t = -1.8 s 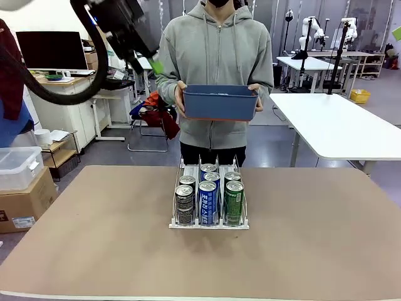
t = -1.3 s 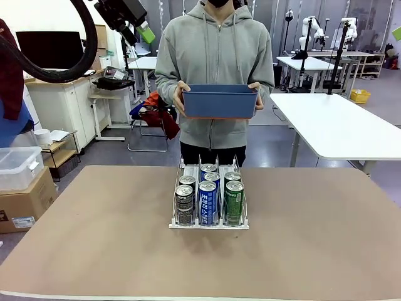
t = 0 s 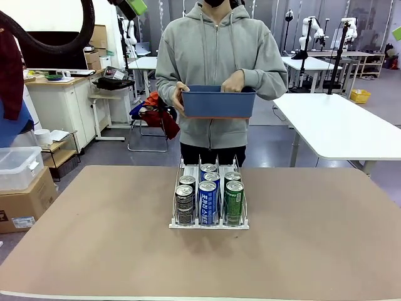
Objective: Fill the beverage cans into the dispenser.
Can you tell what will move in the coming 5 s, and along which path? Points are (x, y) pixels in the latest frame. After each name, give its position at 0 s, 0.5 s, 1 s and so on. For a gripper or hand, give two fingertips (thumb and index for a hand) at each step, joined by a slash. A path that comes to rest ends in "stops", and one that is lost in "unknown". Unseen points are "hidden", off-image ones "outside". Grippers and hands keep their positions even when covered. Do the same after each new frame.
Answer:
blue plastic bin: (218, 102) (218, 100) (221, 100) (208, 99) (195, 99) (186, 104) (190, 106) (197, 105) (201, 102) (205, 102) (206, 103)
green soda can: hidden (222, 77) (224, 69) (256, 25) (297, 56) (312, 66) (314, 69) (314, 72) (317, 75) stops
hand on the left: (189, 90)/(184, 109) (189, 89)/(183, 108) (191, 88)/(187, 108) (179, 86)/(173, 105) (166, 85)/(159, 105) (158, 91)/(149, 110) (162, 92)/(153, 110) (168, 92)/(160, 109) (172, 90)/(165, 108) (175, 90)/(169, 108) (177, 91)/(169, 109)
hand on the right: (226, 93)/(222, 94) (228, 73)/(222, 82) (229, 66)/(222, 75) (255, 30)/(256, 31) (286, 56)/(300, 66) (296, 63)/(312, 79) (299, 65)/(314, 81) (300, 67)/(314, 84) (302, 69)/(316, 87) stops
robot's left gripper: (143, 14)/(135, 19) (141, 2)/(131, 4) stops
robot's right gripper: (400, 33)/(396, 35) (400, 33)/(396, 35) (400, 33)/(396, 35) (400, 33)/(396, 35) (400, 33)/(396, 35) (400, 33)/(396, 35) (400, 33)/(396, 35) (400, 33)/(396, 35) (400, 33)/(396, 35) (396, 34)/(392, 35) (378, 39)/(375, 39)

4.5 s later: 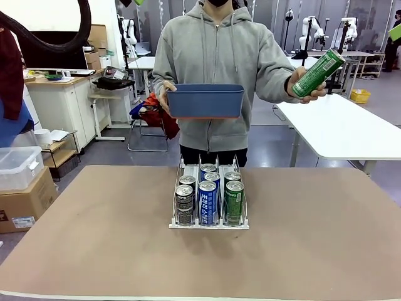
robot's right gripper: (396, 34)/(392, 35) (378, 39)/(375, 39) (354, 42)/(351, 43) (343, 47)/(339, 48) (334, 53)/(331, 53) (329, 58)/(327, 57) (328, 62)/(325, 61) stops

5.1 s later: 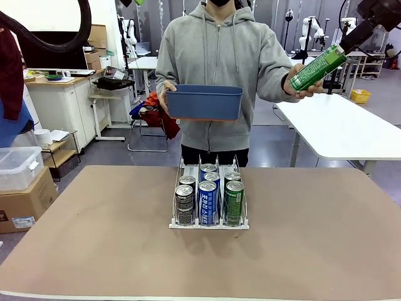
blue plastic bin: (204, 103) (201, 103) (192, 103) (202, 101) (209, 100) (212, 102) (215, 103) stops
green soda can: (318, 69) (318, 69) (318, 69) (317, 70) (312, 84) (300, 116) (289, 143) (288, 144) (290, 149) (286, 167) (273, 176)
hand on the left: (176, 90)/(168, 108) (172, 90)/(164, 109) (164, 90)/(155, 108) (172, 89)/(165, 107) (179, 89)/(172, 107) (183, 91)/(176, 109) (186, 93)/(179, 111) stops
hand on the right: (302, 65)/(315, 83) (303, 66)/(315, 85) (305, 51)/(336, 91) (273, 69)/(280, 101) (253, 80)/(248, 107) (251, 84)/(250, 108) (249, 87)/(252, 108) stops
robot's right gripper: (327, 64)/(326, 63) (327, 65)/(326, 63) (327, 65)/(326, 63) (327, 65)/(326, 63) (327, 72)/(325, 71) (320, 100)/(315, 106) (295, 132)/(290, 141) (294, 133)/(290, 142) (297, 137)/(292, 147) (292, 153)/(290, 169) (281, 161)/(279, 177)

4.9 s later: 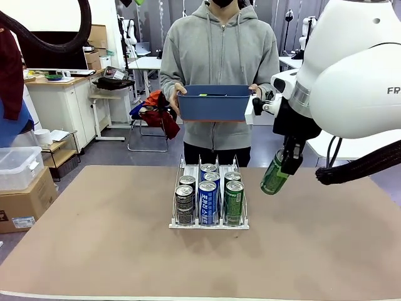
green soda can: (277, 172) (259, 189) (256, 191) (251, 197) (244, 201) (242, 201) (242, 200) (241, 195) (239, 197) (238, 199) (236, 202)
green soda can: (234, 203) (234, 203) (234, 203) (234, 203) (234, 203) (234, 203) (233, 201) (233, 196) stops
green soda can: (232, 193) (232, 193) (232, 193) (232, 193) (232, 193) (232, 193) (231, 191) (231, 187) stops
robot's right gripper: (283, 160)/(281, 176) (267, 176)/(264, 191) (259, 179)/(255, 193) (258, 183)/(254, 197) (247, 190)/(242, 203) (248, 189)/(242, 201) (249, 188)/(243, 199) (247, 183)/(240, 193) (244, 183)/(237, 192) (240, 189)/(233, 199) (239, 190)/(233, 200)

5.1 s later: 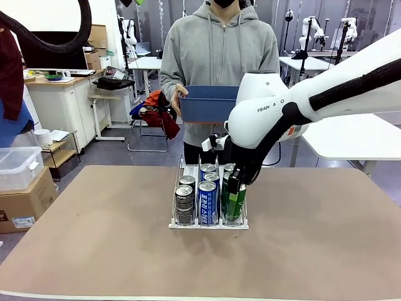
hand on the left: (187, 93)/(181, 112) (188, 94)/(181, 112) (188, 94)/(181, 112) (188, 94)/(181, 112) (190, 93)/(183, 112) (189, 93)/(182, 112) (190, 93)/(183, 112) (190, 93)/(183, 112) (189, 92)/(183, 111) (196, 83)/(192, 90) (206, 90)/(210, 93)
robot's right gripper: (239, 191)/(233, 200) (239, 186)/(231, 202) (244, 174)/(234, 190) (248, 169)/(235, 184) (248, 167)/(236, 182) (287, 136)/(276, 148) (335, 107)/(332, 114) (360, 47)/(358, 50) (359, 47)/(356, 51) (360, 27)/(354, 29) (363, 9)/(357, 10)

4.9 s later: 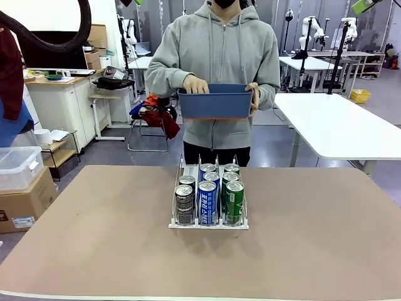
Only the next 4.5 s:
blue plastic bin: (216, 102) (217, 102) (222, 99) (223, 96) (221, 96) (221, 98) (220, 102) stops
black Pepsi can with lime band: hidden hidden (195, 56) (160, 51) (145, 63) (151, 63) (156, 61) (153, 58) stops
hand on the left: (204, 94)/(208, 96) (211, 76)/(216, 82) (196, 53)/(198, 57) (167, 51)/(156, 55) (159, 61)/(140, 69) (164, 61)/(145, 69) (169, 60)/(150, 68) (165, 57)/(146, 65) (164, 55)/(145, 63) (163, 53)/(144, 61)
hand on the right: (246, 88)/(251, 107) (248, 90)/(253, 108) (253, 87)/(259, 107) (253, 85)/(261, 104) (250, 85)/(259, 103) (251, 86)/(259, 105) (251, 91)/(257, 110) stops
robot's left gripper: (143, 4)/(131, 5) (143, 4)/(131, 5) (143, 4)/(131, 5) (143, 4)/(131, 5) (143, 4)/(131, 5) (143, 4)/(131, 5) (143, 7)/(130, 5) (143, 25)/(128, 18) (146, 43)/(131, 36) (151, 50)/(136, 44)

